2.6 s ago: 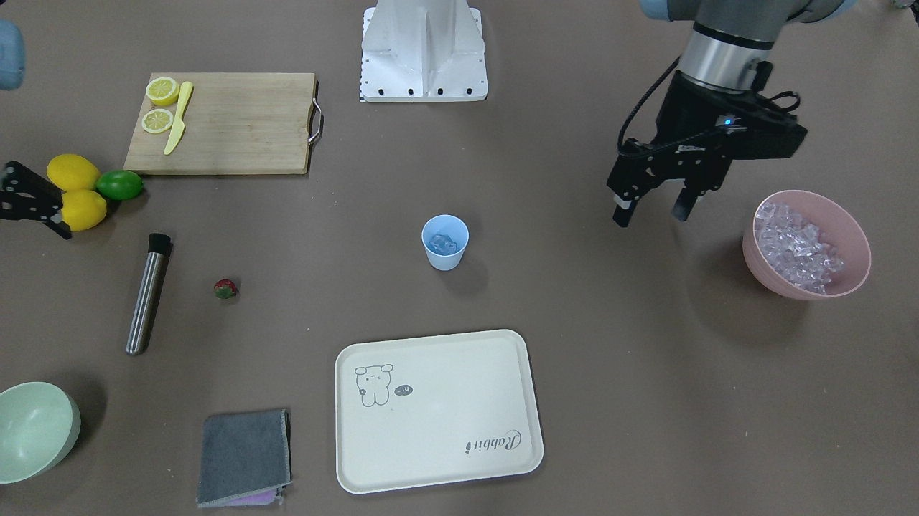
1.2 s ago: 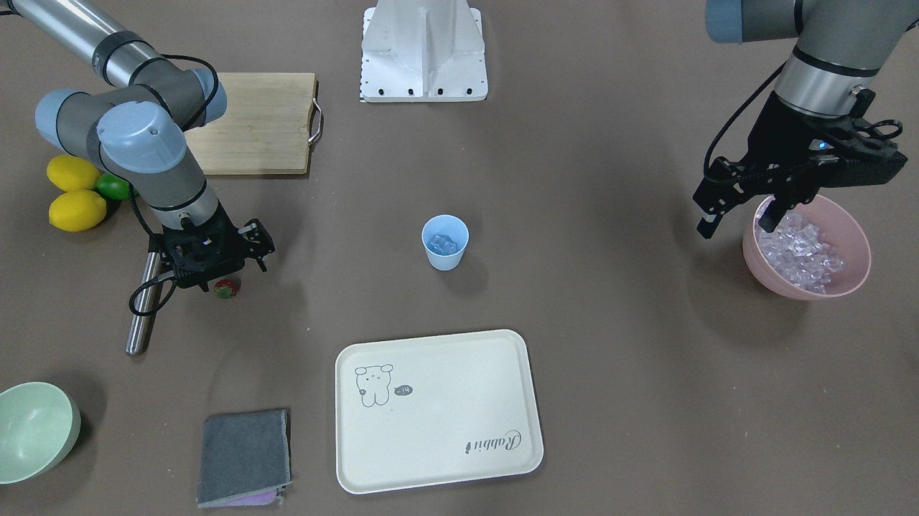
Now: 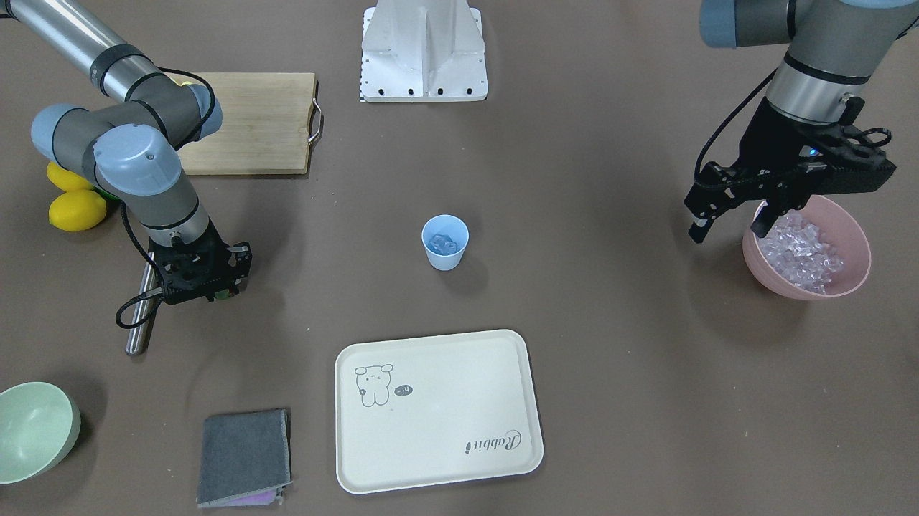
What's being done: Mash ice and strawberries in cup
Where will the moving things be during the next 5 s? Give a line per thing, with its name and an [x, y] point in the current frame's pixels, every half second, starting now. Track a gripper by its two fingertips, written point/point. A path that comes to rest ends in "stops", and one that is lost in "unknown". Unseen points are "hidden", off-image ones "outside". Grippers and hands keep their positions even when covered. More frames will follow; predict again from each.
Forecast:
red strawberry: [225, 288] [252, 299] [303, 291] [398, 250] [437, 241] [451, 245] stops
robot's left gripper: [755, 235]/[697, 239] [757, 233]/[699, 237] [764, 234]/[706, 238] [767, 235]/[710, 240] [767, 236]/[711, 242] [768, 240]/[711, 247] [767, 241]/[710, 248] [771, 244]/[713, 251] [768, 259]/[708, 264] [766, 270]/[704, 272] [765, 277]/[702, 279]
robot's right gripper: [237, 290]/[213, 298] [237, 305]/[216, 311] [330, 292]/[309, 300] [432, 247]/[413, 254] [447, 236]/[429, 243] [452, 233]/[428, 243] [463, 219]/[410, 238] [321, 276]/[259, 283] [169, 307]/[106, 306] [157, 335]/[100, 333] [169, 337]/[113, 337]

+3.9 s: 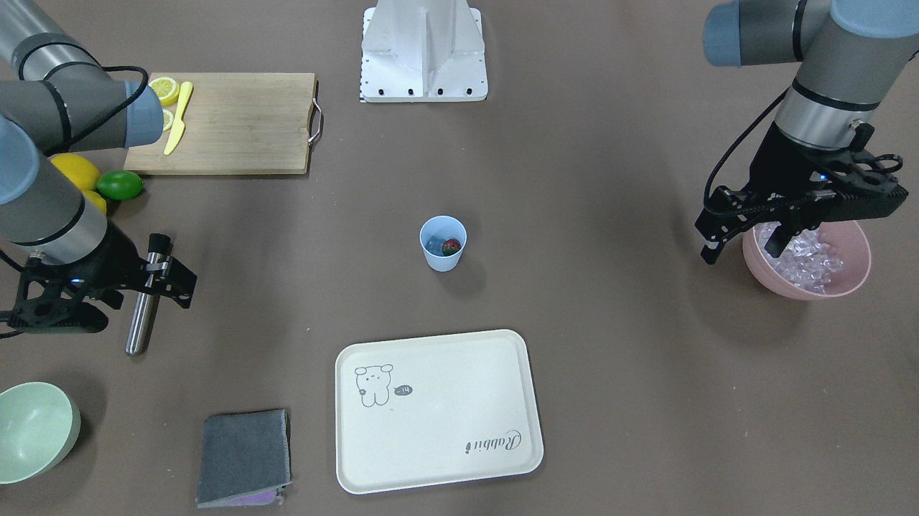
steel muddler with black tip: [148, 294] [148, 294] [148, 294] [148, 294] [144, 296] [140, 298] [137, 301] [138, 307] [210, 297] [303, 269] [397, 236]
robot's left gripper: [769, 254]/[709, 260] [768, 267]/[705, 269] [765, 276]/[701, 278] [767, 279]/[703, 280] [768, 279]/[704, 280] [768, 279]/[704, 280] [768, 279]/[704, 280] [812, 284]/[746, 289] outside/[895, 287] outside outside
robot's right gripper: [190, 302]/[127, 304] [157, 327]/[99, 324] [162, 340]/[106, 339] [178, 332]/[123, 333] [166, 332]/[112, 333] [155, 335]/[131, 335] [140, 344]/[122, 344] [135, 355]/[116, 357] [212, 340]/[191, 347] [352, 302]/[332, 313] [440, 268]/[421, 281]

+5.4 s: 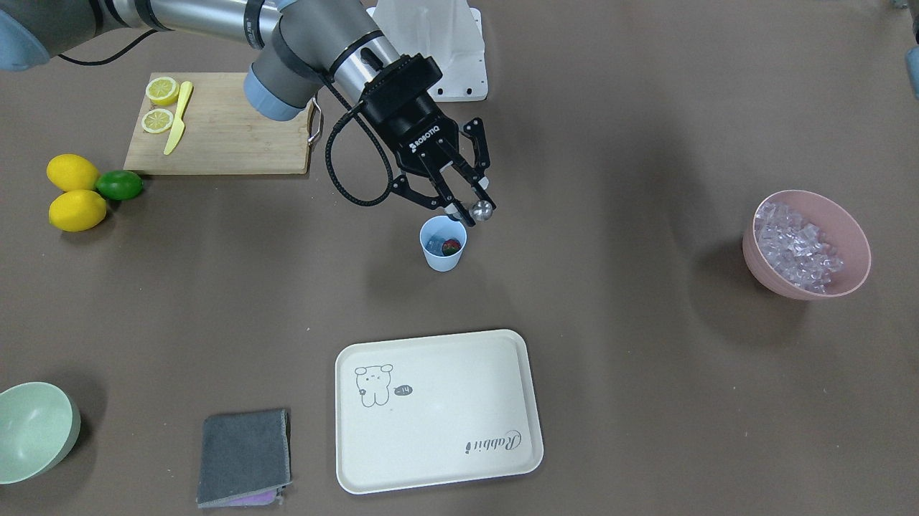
steel muddler with black tip: [468, 211] [457, 206] [446, 201] [439, 197] [444, 194] [448, 195] [450, 201] [452, 207] [452, 211] [448, 225] [449, 221]
robot's right gripper: [491, 215]/[475, 228] [472, 209]/[454, 221] [453, 201]/[434, 212] [454, 187]/[436, 195] [462, 183]/[444, 192] [465, 186]/[447, 195] [464, 196]/[446, 204] [472, 199]/[454, 207] [471, 203]/[453, 211] [466, 218]/[449, 226] [468, 216]/[451, 223]

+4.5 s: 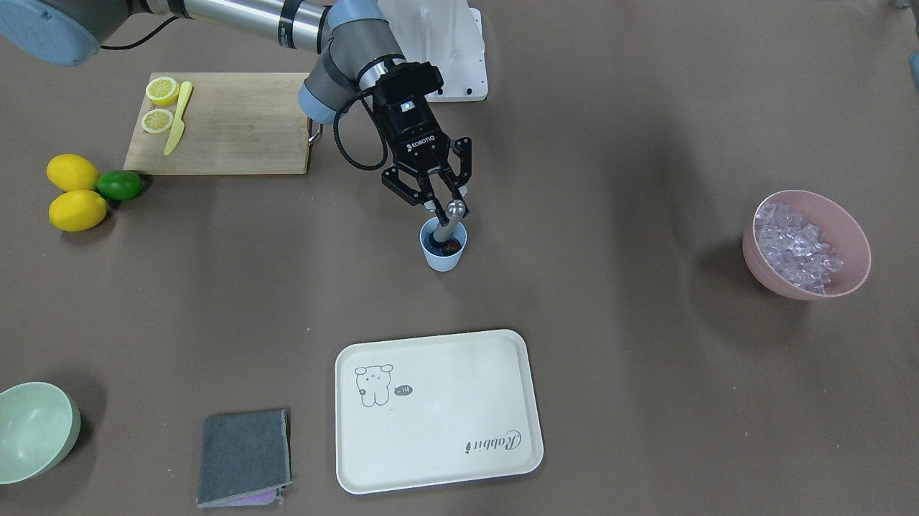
steel muddler with black tip: [448, 226] [450, 220] [451, 214] [452, 211] [449, 220] [447, 227] [447, 227] [451, 220] [462, 199] [326, 255] [191, 310]
robot's right gripper: [466, 219]/[449, 227] [468, 214]/[452, 222] [472, 199]/[454, 208] [468, 204]/[450, 213] [463, 220]/[445, 227] [463, 221]/[446, 228] [463, 221]/[446, 229] [466, 220]/[449, 227] [481, 187]/[460, 197] [446, 202]/[422, 211] [244, 334]/[216, 340]

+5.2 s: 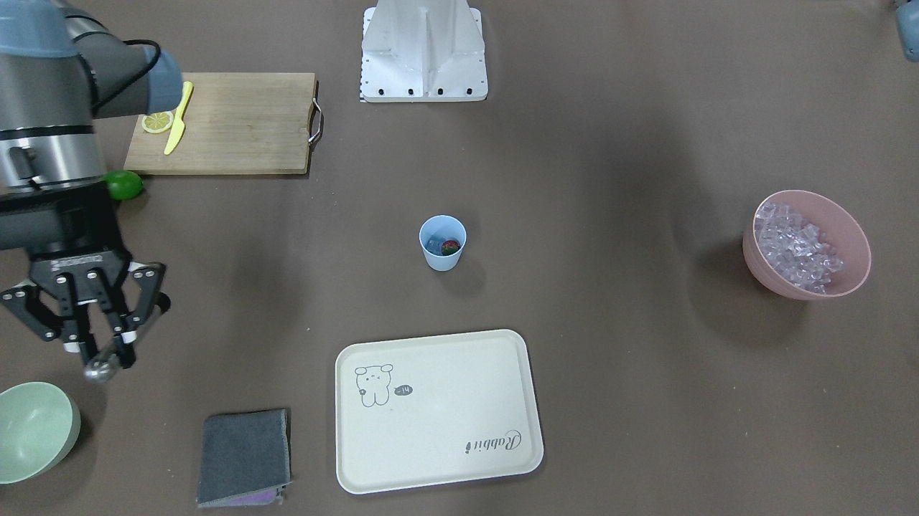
steel muddler with black tip: [126, 337] [123, 317] [119, 298] [115, 289] [111, 291] [116, 295] [126, 300] [135, 305] stops
robot's right gripper: [130, 366]/[102, 372] [76, 338]/[52, 340] [126, 327]/[106, 329] [123, 328]/[105, 331] [119, 331]/[101, 333] [125, 337]/[107, 339] [133, 342]/[109, 343] [127, 347]/[66, 350] outside outside outside

